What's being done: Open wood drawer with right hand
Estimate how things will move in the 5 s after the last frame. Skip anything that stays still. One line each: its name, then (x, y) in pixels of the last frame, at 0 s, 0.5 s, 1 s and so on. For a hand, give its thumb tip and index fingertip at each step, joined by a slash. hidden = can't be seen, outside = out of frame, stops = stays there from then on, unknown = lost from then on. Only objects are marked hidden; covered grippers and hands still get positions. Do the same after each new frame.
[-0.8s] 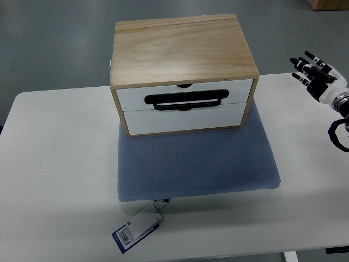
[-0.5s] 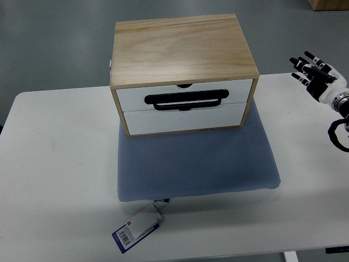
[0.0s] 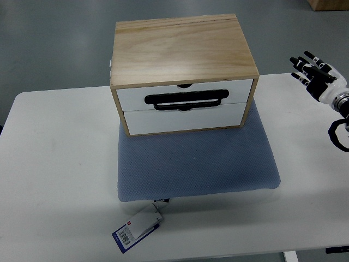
black and white robot hand: (291, 60)/(305, 52) (292, 60)/(306, 52) (293, 60)/(306, 52) (315, 36)/(330, 26) outside outside outside outside (201, 117)/(164, 82) (195, 124)/(165, 91) (197, 130)/(168, 96)

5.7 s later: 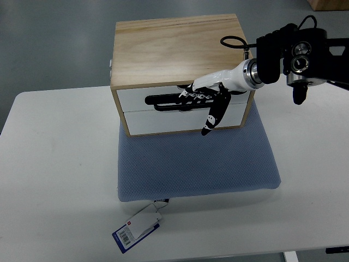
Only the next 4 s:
white-fronted wooden drawer with black handle: (185, 96) (187, 103) (188, 106) stops
black and white robot hand: (203, 134)/(177, 102) (212, 142)/(182, 113) (222, 150)/(186, 122) (224, 151)/(187, 124) (224, 153)/(187, 126) (229, 152)/(193, 119) (230, 127)/(190, 96) (242, 46)/(220, 17) outside

